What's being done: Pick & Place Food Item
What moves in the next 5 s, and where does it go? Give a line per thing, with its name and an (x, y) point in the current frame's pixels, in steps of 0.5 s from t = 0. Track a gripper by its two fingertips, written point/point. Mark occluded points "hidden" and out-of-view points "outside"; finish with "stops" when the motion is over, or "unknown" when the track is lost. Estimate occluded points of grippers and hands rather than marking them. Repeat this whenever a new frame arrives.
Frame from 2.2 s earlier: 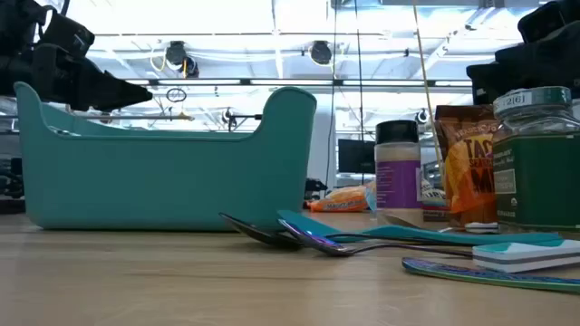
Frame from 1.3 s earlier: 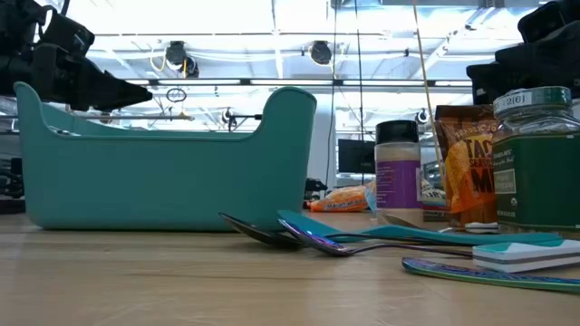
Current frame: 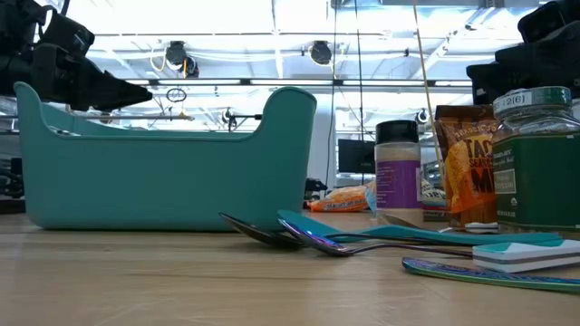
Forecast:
robot's right gripper: (497, 67)/(472, 80) (497, 67)/(472, 80) (497, 67)/(472, 80) (497, 67)/(472, 80) (497, 67)/(472, 80) (497, 67)/(472, 80) (497, 67)/(472, 80) (497, 67)/(472, 80) (496, 54)/(470, 68) (497, 6)/(471, 24) (477, 5)/(459, 25)

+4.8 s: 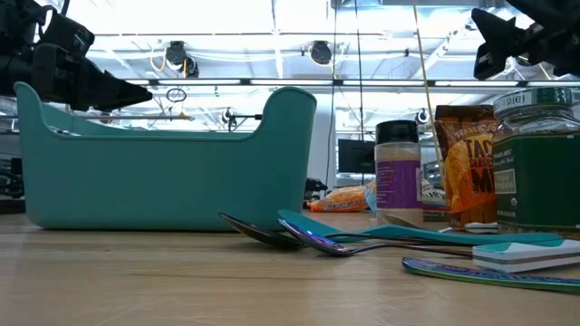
yellow ramen packet: hidden hidden hidden hidden hidden hidden (370, 119) (350, 107) (326, 92) (314, 77) (316, 61)
robot's left gripper: (154, 96)/(148, 93) (154, 96)/(148, 93) (154, 96)/(148, 93) (154, 96)/(148, 93) (154, 96)/(148, 93) (154, 91)/(149, 87) (153, 54)/(151, 44) (138, 33)/(141, 23) (163, 48)/(168, 35) (241, 44)/(246, 21) (293, 50)/(295, 32)
robot's right gripper: outside/(473, 15) (437, 57)/(432, 78) (401, 126)/(415, 130) (405, 179)/(421, 181) (406, 190)/(417, 189) (407, 182)/(408, 182) (376, 110)/(376, 110) (344, 58)/(344, 58) (322, 73)/(322, 73) (318, 54)/(318, 54) (320, 42)/(320, 42)

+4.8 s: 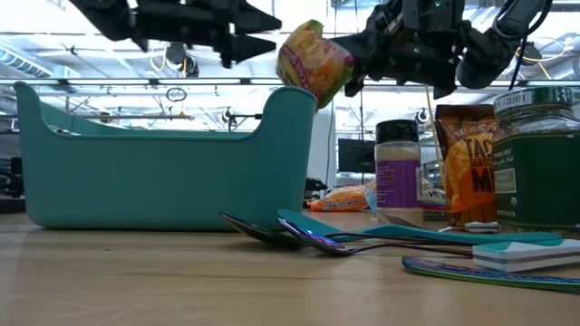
yellow ramen packet: (314, 65) (320, 55) (320, 52) (309, 51) (271, 65) (230, 99) (205, 149) (209, 150) hidden hidden hidden
robot's left gripper: (280, 46)/(284, 26) (296, 42)/(288, 20) (294, 39)/(285, 21) (284, 31)/(283, 29) (254, 22)/(254, 21) (228, 66)/(228, 66) (202, 117)/(202, 117) (210, 117)/(210, 116) (214, 137)/(214, 136) (206, 142)/(206, 142) (199, 147)/(199, 146)
robot's right gripper: (320, 45)/(320, 45) (323, 31)/(323, 31) (323, 28)/(323, 28) (323, 28)/(323, 28) (330, 21)/(325, 29) (331, 23)/(323, 36) stops

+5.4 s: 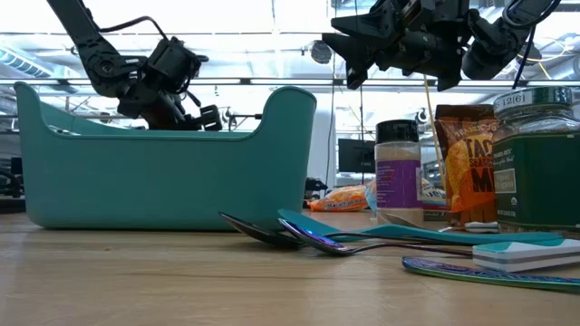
orange ramen packet: (350, 199) (350, 199) (350, 199) (350, 199) (350, 199) (350, 199) (350, 199) (355, 182) (362, 160) (347, 137) (340, 127)
robot's left gripper: (192, 146)/(195, 146) (192, 146)/(194, 145) (188, 134)/(196, 133) (188, 95)/(204, 90) (210, 84)/(224, 79) (208, 86)/(222, 81) (207, 88)/(222, 83) (207, 88)/(222, 83) (211, 80)/(225, 71) (243, 54)/(253, 42) (308, 58)/(312, 48)
robot's right gripper: (330, 23)/(323, 36) (330, 23)/(323, 36) (330, 24)/(323, 37) (323, 55)/(319, 66) (345, 145)/(356, 156) (367, 171)/(381, 181) (370, 188)/(380, 195) (370, 190)/(371, 191) (353, 122)/(353, 122) (342, 99)/(342, 99) (336, 83)/(336, 83)

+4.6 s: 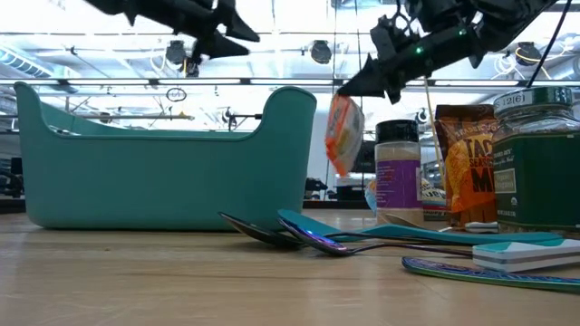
orange ramen packet: (344, 134) (339, 125) (337, 103) (332, 100) (333, 97) (356, 80) (355, 62) (331, 49) (332, 32) (347, 17) (351, 6)
robot's left gripper: (253, 52)/(264, 40) (316, 61)/(320, 52) (327, 40)/(317, 28) (306, 48)/(291, 53) (332, 53)/(308, 52) (331, 37)/(301, 31) (313, 28)/(284, 9) (310, 31)/(290, 9) (320, 41)/(294, 22) (318, 38)/(286, 21) (310, 37)/(294, 29)
robot's right gripper: (339, 93)/(339, 93) (335, 77)/(335, 77) (335, 52)/(335, 52) (336, 52)/(336, 52) (340, 42)/(340, 42) (362, 19)/(362, 19) outside outside outside outside outside

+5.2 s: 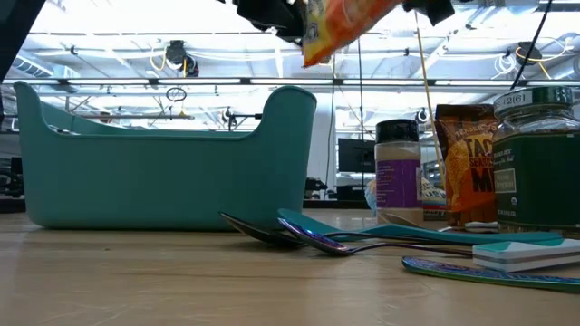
orange ramen packet: (350, 3) (338, 32) (345, 59) (343, 76) (340, 60) (334, 33) (332, 25) (331, 25) (324, 27) (293, 34) (273, 41)
robot's left gripper: (303, 38)/(288, 28) outside (296, 24)/(287, 13) (270, 68)/(272, 63) (270, 4)/outside outside (317, 11)/outside (318, 2)/outside outside outside outside
robot's right gripper: outside outside (354, 12)/(354, 12) (344, 38)/(344, 38) (346, 6)/(346, 6) outside outside outside outside outside (328, 32)/(326, 37)

